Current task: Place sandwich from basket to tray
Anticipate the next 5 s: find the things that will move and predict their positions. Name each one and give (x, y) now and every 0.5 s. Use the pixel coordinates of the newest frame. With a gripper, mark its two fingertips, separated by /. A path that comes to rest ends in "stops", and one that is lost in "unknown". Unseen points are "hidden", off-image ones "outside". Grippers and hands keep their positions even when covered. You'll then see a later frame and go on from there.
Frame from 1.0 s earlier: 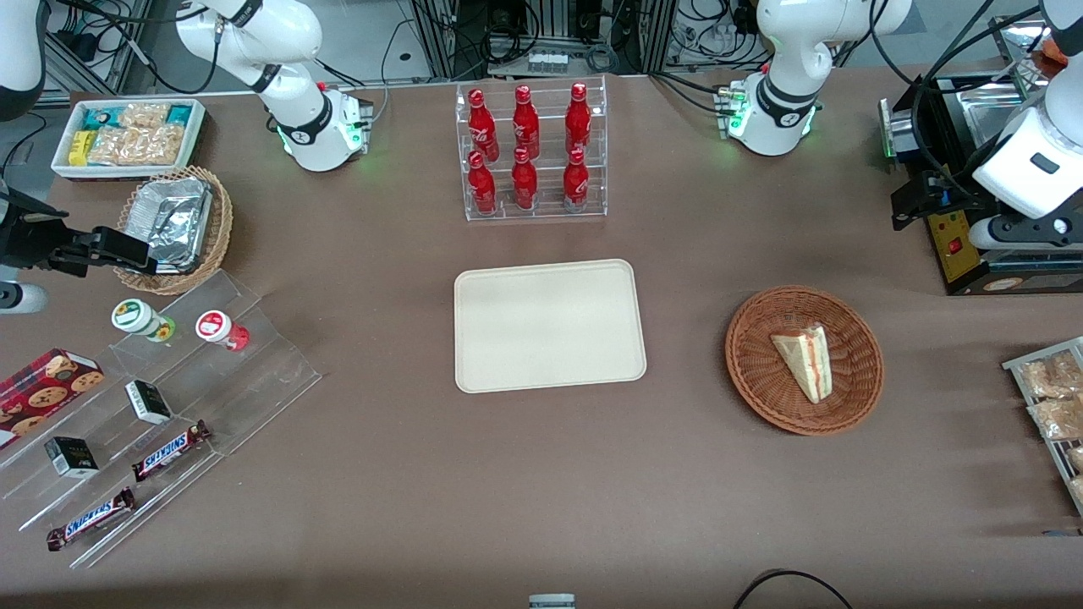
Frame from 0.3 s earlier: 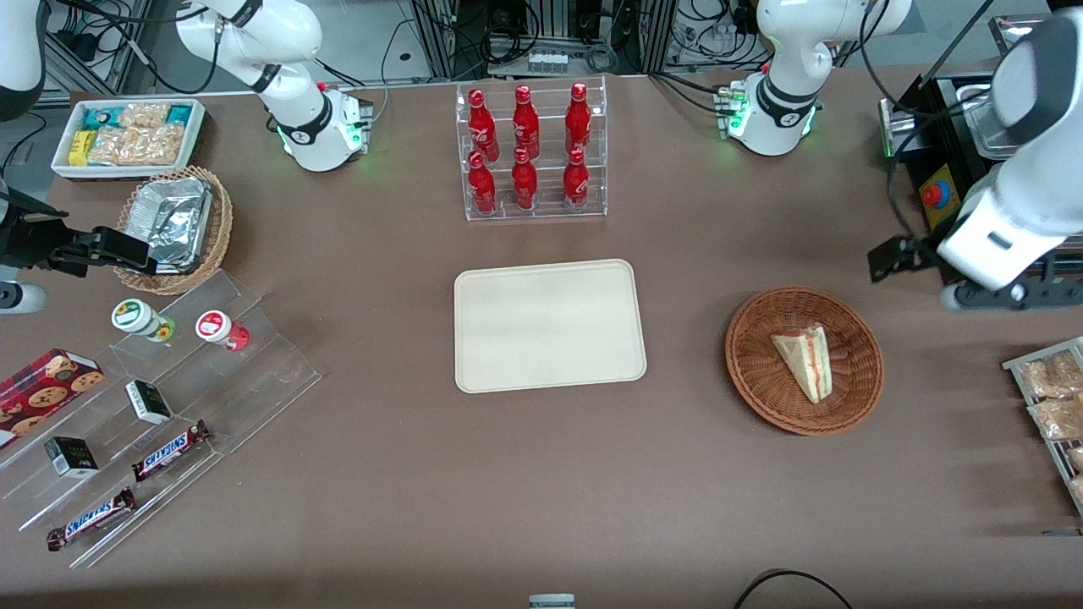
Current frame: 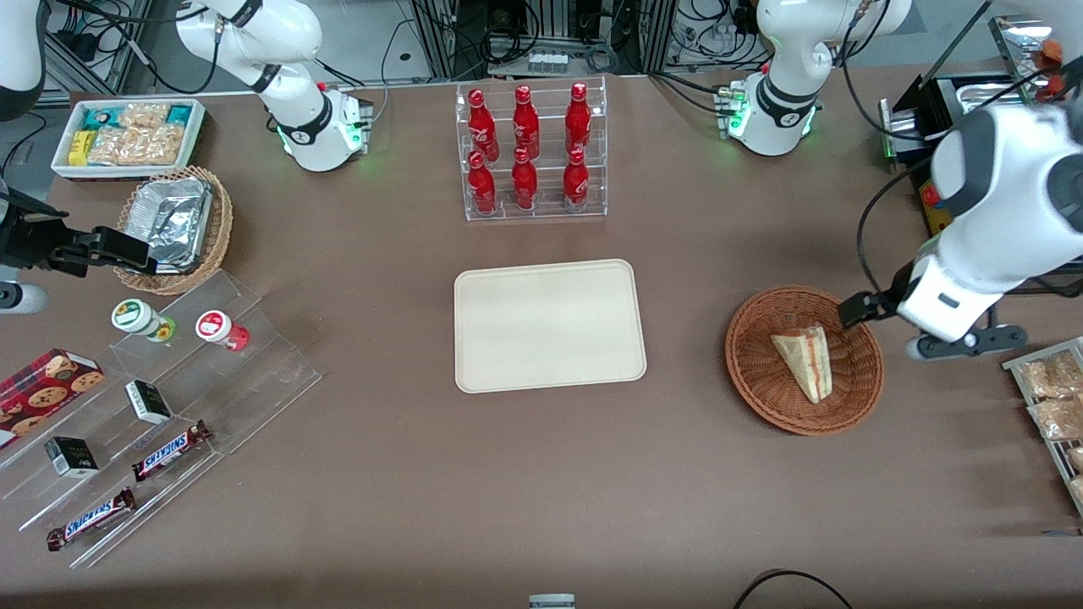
triangular sandwich: (807, 360) (807, 360) (807, 360) (807, 360) (809, 359) (797, 351) (688, 339) (627, 333) (581, 329) (545, 326) (545, 326)
gripper: (845, 324)/(903, 316) (809, 352)/(856, 338) (794, 357)/(837, 342) (790, 360)/(821, 349) (804, 354)/(812, 351) (814, 337)/(822, 335) (681, 318)/(690, 317) (581, 318)/(588, 317) (541, 311)/(548, 311) (541, 315)/(551, 315) (529, 315)/(571, 315)

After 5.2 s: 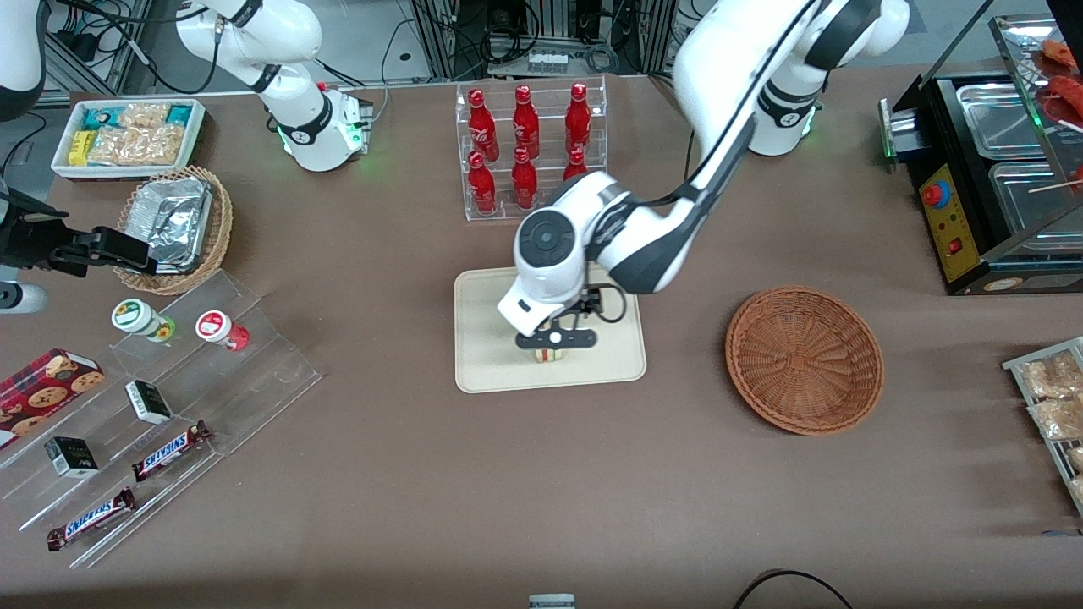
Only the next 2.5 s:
gripper: (537, 316)/(585, 314) (656, 307)/(715, 295) (799, 258)/(865, 251) (852, 237)/(920, 233) (893, 246)/(966, 243) (908, 248)/(981, 245)

